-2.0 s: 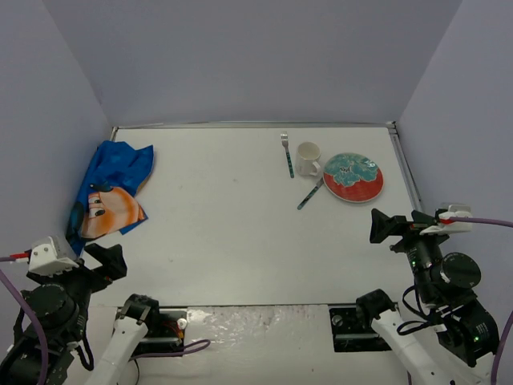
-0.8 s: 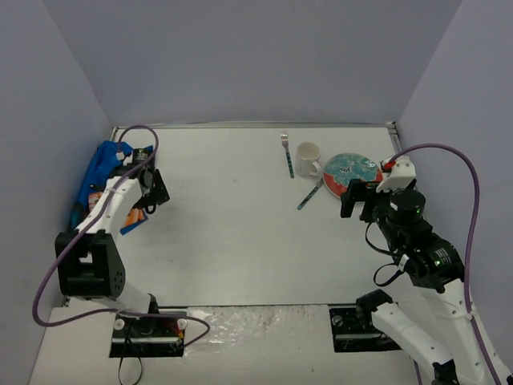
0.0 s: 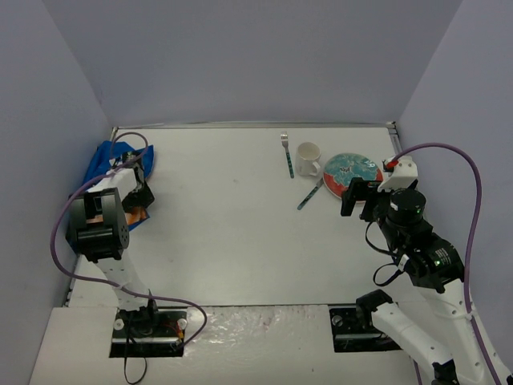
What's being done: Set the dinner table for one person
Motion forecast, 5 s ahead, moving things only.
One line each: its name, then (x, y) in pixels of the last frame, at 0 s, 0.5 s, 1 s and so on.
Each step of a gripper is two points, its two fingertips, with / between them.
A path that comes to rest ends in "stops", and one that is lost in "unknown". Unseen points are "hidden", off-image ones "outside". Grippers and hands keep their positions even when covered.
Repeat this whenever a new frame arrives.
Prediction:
blue Mickey placemat: (111, 191) (122, 189) (174, 189) (191, 194) (192, 196) (192, 197) (192, 197) (192, 197) (193, 195) (199, 189) (204, 183)
robot's left gripper: (135, 209)/(145, 205) (159, 179)/(159, 179) (169, 141)/(169, 141) (240, 217)/(245, 216) (180, 208)/(203, 197) (152, 250)/(171, 234) (152, 254)/(169, 238) (156, 245)/(167, 233) (163, 237)/(165, 234) (132, 213)/(132, 213) (90, 152)/(90, 152)
robot's right gripper: (343, 192)/(376, 192) (342, 192)/(375, 192) (337, 191)/(369, 190) (320, 194)/(348, 192) (275, 213)/(296, 211) (244, 231)/(261, 222) (237, 242)/(251, 229) (234, 248)/(247, 235) (232, 241)/(237, 236) (259, 213)/(259, 213) (294, 165)/(294, 165)

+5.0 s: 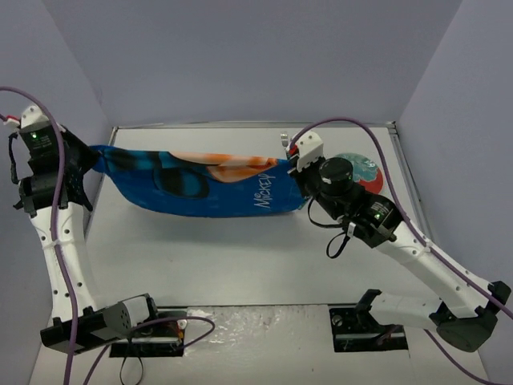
blue Mickey placemat: (204, 183) (197, 186) (205, 206) (195, 209) (196, 197) (194, 208) (192, 240) (200, 249) (200, 242) (197, 235) (197, 235)
robot's left gripper: (90, 152)/(90, 152) (64, 132)/(64, 132) (74, 168)/(74, 168) (72, 157)/(72, 157) (74, 149)/(74, 149) (60, 177)/(60, 177) (82, 200)/(82, 200) (118, 198)/(118, 198) (124, 188)/(125, 188) (114, 182)/(133, 168) (131, 195)/(153, 181)
robot's right gripper: (294, 165)/(294, 165) (310, 160)/(310, 160) (319, 179)/(319, 179) (303, 178)/(303, 178) (300, 168)/(300, 168) (306, 179)/(306, 179) (285, 199)/(285, 199) (267, 195)/(267, 195) (270, 186)/(270, 186) (266, 171)/(280, 165) (263, 194)/(280, 189)

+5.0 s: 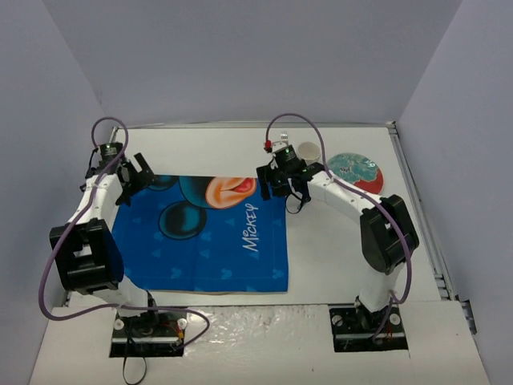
blue Mickey placemat: (197, 235) (197, 234) (196, 232) (196, 231) (196, 231) (196, 230) (194, 224) (193, 222) (193, 222) (192, 223) (191, 226)
robot's left gripper: (131, 195)/(153, 181) (140, 182)/(161, 172) (138, 172)/(158, 161) (128, 176)/(151, 163) (170, 211)/(194, 204) (171, 214)/(194, 206) (164, 204)/(183, 191) (160, 204)/(179, 190) (151, 212)/(173, 201) (148, 217)/(170, 206) (145, 222)/(168, 210)
robot's right gripper: (263, 194)/(280, 189) (256, 194)/(271, 190) (255, 186)/(270, 181) (257, 189)/(274, 184) (262, 221)/(280, 218) (267, 239)/(283, 239) (266, 229)/(266, 229) (265, 228)/(284, 226) (252, 209)/(271, 204) (245, 222)/(262, 214) (245, 219)/(262, 212)

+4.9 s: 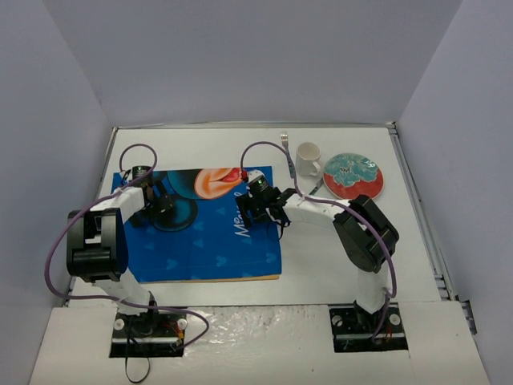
red and teal plate: (354, 177) (354, 177) (354, 177) (354, 177) (354, 177) (354, 177) (352, 177) (355, 165) (361, 138) (285, 141) (211, 188)
robot's left gripper: (145, 222)/(168, 209) (137, 189)/(164, 179) (144, 203)/(174, 198) (138, 215)/(171, 215) (145, 215)/(178, 215) (142, 213)/(175, 212) (138, 213)/(171, 211) (138, 213)/(171, 211) (141, 210)/(174, 209) (134, 199)/(168, 196) (120, 206)/(156, 201)
robot's right gripper: (245, 220)/(262, 214) (278, 165)/(305, 165) (335, 180)/(358, 192) (357, 199)/(368, 219) (361, 200)/(366, 218) (364, 183)/(367, 198) (365, 191)/(365, 193) (373, 192)/(373, 193) (386, 156)/(386, 157) (304, 141)/(304, 141) (229, 188)/(229, 188)

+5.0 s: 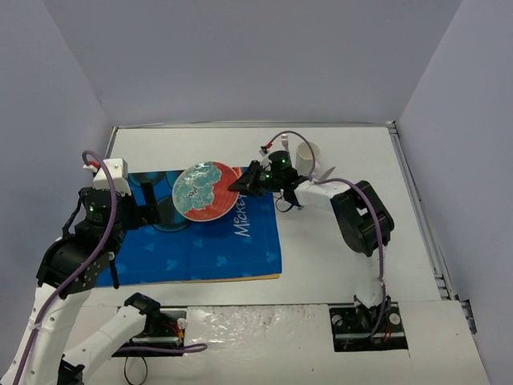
red and teal plate: (206, 191) (187, 207) (185, 215) (185, 222) stops
white mug: (308, 159) (308, 159) (308, 159) (308, 159) (308, 159) (308, 159) (308, 159) (308, 159) (307, 159) (305, 158) (267, 164)
robot's left gripper: (120, 206)/(156, 201) (115, 211)/(151, 206) (115, 212)/(151, 207) (115, 212)/(151, 207) (115, 212)/(151, 207) (118, 215)/(153, 210) (130, 232)/(163, 228) (119, 233)/(152, 228) (113, 238)/(146, 231) stops
robot's right gripper: (229, 188)/(229, 188) (209, 201)/(210, 202) (205, 205)/(205, 205) (207, 216)/(208, 216) (203, 212)/(211, 215) (225, 205)/(244, 204) (281, 153)/(305, 147) (298, 153)/(312, 147) (297, 162)/(300, 160) (296, 163)/(297, 162) (253, 171)/(253, 170)

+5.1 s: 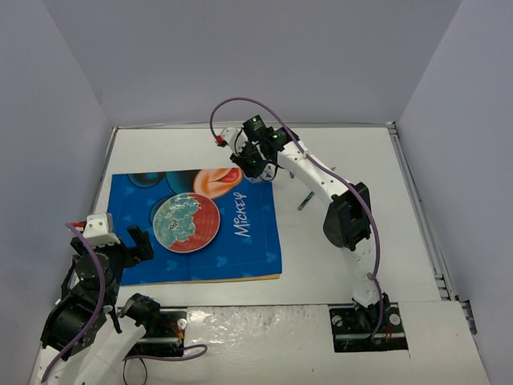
knife with teal handle: (317, 188) (317, 188) (317, 188) (317, 188) (317, 188) (317, 188) (317, 188) (323, 192) (335, 193) (290, 213) (251, 230)
robot's right gripper: (247, 173)/(247, 172) (245, 184)/(246, 183) (245, 185)/(248, 178) (250, 162)/(265, 142) (316, 157)/(345, 157) (310, 186)/(328, 192) (309, 190)/(317, 193) (323, 200)/(324, 201) (331, 191)/(332, 192) (267, 213)/(268, 212) (245, 237)/(246, 236)

